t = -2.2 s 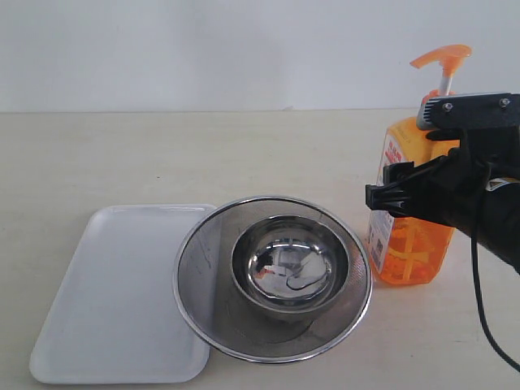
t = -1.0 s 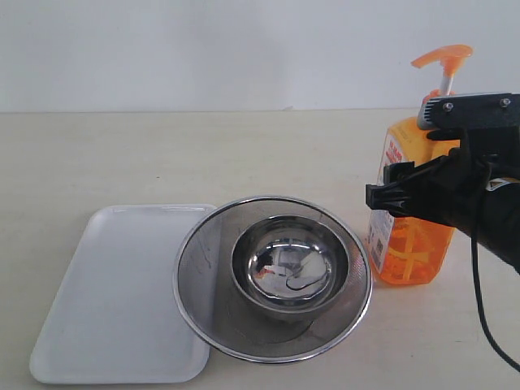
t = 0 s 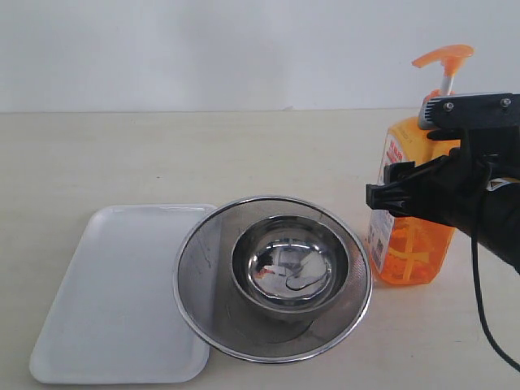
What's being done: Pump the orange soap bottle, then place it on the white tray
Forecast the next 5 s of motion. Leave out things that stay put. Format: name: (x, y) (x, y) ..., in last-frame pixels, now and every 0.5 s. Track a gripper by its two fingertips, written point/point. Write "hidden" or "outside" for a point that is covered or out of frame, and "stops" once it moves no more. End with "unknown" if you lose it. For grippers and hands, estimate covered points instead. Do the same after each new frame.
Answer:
orange soap pump bottle: (418, 187) (418, 187) (418, 187) (418, 186) (425, 173) (425, 136) (419, 88) (405, 68) (365, 63) (320, 80) (239, 86)
robot's right gripper: (387, 171)/(444, 165) (387, 171)/(444, 165) (387, 171)/(444, 165) (387, 171)/(444, 165) (397, 155)/(456, 150) (379, 139)/(437, 134) (390, 68)/(455, 59) (371, 60)/(436, 48) (327, 36)/(390, 20) (281, 44)/(339, 24) (184, 70)/(241, 43)

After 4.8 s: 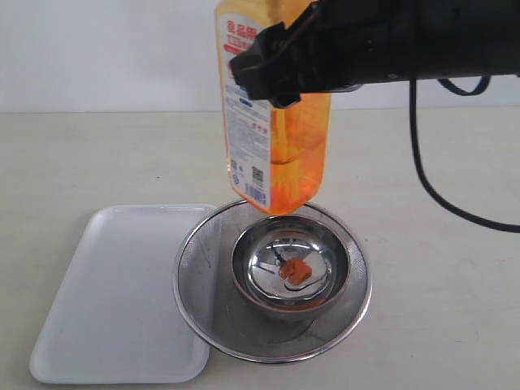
orange soap pump bottle: (275, 83) (185, 91) (130, 102) (83, 113) (68, 132) (63, 161) (79, 183) (94, 183) (101, 179) (105, 191) (106, 200)
robot's right gripper: (229, 64)/(283, 40) (135, 72)/(196, 42) (71, 81)/(136, 48) outside/(67, 65) (16, 102)/(85, 75) (0, 164)/(58, 118) (22, 174)/(79, 133) (37, 176)/(97, 140) (64, 170)/(126, 140) (61, 190)/(121, 158) (61, 199)/(120, 164)

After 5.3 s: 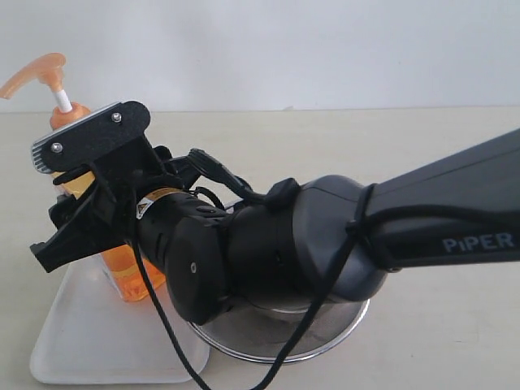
orange soap pump bottle: (106, 201) (106, 202) (107, 204) (113, 213) stops
robot's right gripper: (61, 199)/(120, 164) (61, 199)/(120, 164) (60, 201)/(120, 166) (50, 184)/(123, 144) (44, 184)/(119, 143) (21, 182)/(102, 138) (5, 177)/(91, 129) outside/(70, 153) outside/(64, 190) (27, 222)/(27, 221) (98, 155)/(98, 155)

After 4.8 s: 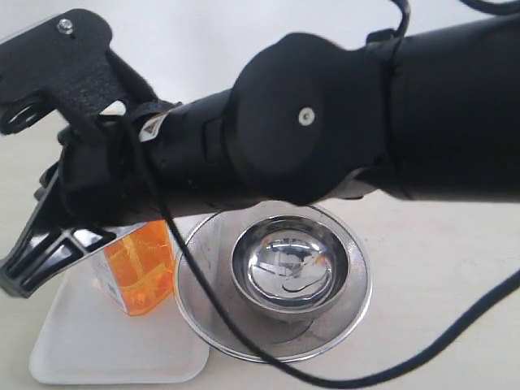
robot's right gripper: (43, 198)/(43, 198) (167, 115)/(167, 115) (176, 91)/(176, 91) (176, 88)/(176, 88) (177, 101)/(177, 101) (179, 97)/(180, 97) (180, 97)/(181, 97) (181, 93)/(181, 93) (181, 91)/(182, 91) (182, 109)/(183, 109) (184, 117)/(184, 117)

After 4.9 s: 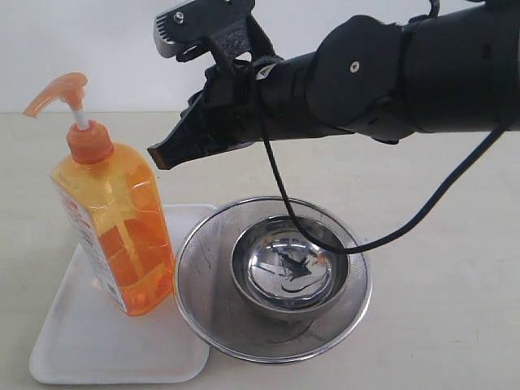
robot's left gripper: outside (1, 190)/(5, 191) (21, 196)/(25, 198) (45, 207)/(49, 208) (48, 198)/(52, 199) (50, 196)/(53, 197) (50, 192)/(54, 194) (50, 192)/(54, 194) (51, 187)/(54, 188) (49, 169)/(52, 170) (60, 183)/(63, 184)
robot's right gripper: (184, 117)/(184, 117) (184, 118)/(184, 117) (187, 153)/(188, 153) (186, 165)/(186, 165) (174, 176)/(174, 176) (156, 189)/(156, 188) (159, 189)/(159, 189) (159, 183)/(159, 183) (153, 187)/(153, 186) (144, 193)/(144, 193) (144, 196)/(144, 195)

